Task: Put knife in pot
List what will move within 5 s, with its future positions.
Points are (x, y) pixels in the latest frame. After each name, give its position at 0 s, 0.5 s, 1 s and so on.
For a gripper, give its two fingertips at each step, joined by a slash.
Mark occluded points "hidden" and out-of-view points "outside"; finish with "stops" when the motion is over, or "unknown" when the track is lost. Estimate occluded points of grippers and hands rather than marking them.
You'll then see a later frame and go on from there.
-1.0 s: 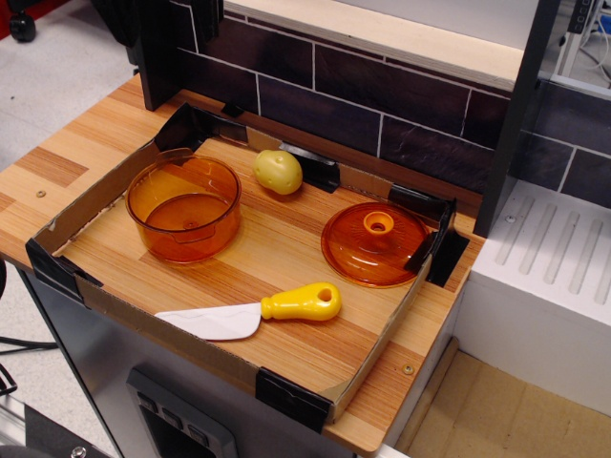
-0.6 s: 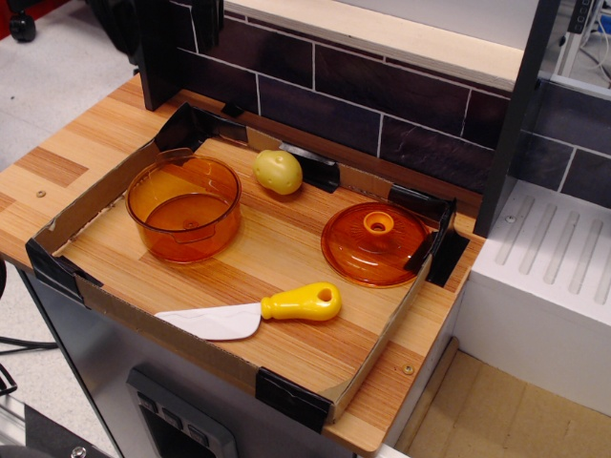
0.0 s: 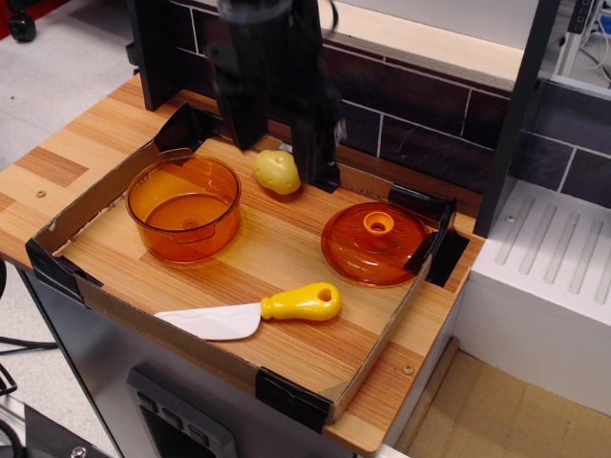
toy knife with yellow handle and white blade: (255, 312) (255, 312) (255, 312) (255, 312) (253, 312) (248, 310) (238, 267) (189, 225) (114, 184) (116, 198) (139, 206)
black robot gripper: (246, 145)/(314, 181) (281, 205)/(329, 244) (292, 245)/(335, 288) (295, 277)/(334, 322) (298, 285)/(326, 321) (301, 290)/(322, 323) (300, 250)/(309, 279) (250, 204)/(260, 231) (169, 153)/(187, 179) (167, 166)/(187, 194) (180, 173)/(211, 205)

